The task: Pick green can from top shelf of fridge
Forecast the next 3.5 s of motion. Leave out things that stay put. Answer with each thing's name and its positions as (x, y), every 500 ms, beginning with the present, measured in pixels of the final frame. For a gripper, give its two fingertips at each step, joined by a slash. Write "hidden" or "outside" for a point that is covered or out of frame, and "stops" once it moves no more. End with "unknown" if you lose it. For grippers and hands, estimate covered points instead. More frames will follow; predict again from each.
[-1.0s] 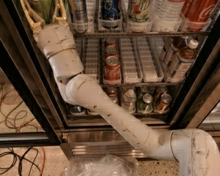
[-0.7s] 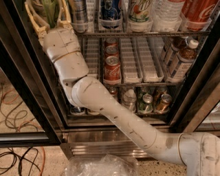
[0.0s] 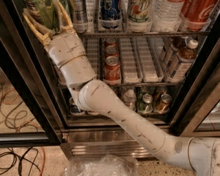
green can: (42, 9) (41, 14) (36, 20) (42, 31) (51, 41) (47, 40) (43, 49) (49, 76)
robot gripper: (25, 10)/(54, 0) (24, 15)/(54, 4) (18, 24)/(51, 11) (24, 36)/(56, 21) (34, 46)/(64, 31) (29, 45)/(61, 30) (22, 55)/(59, 38) (30, 81)/(64, 63)

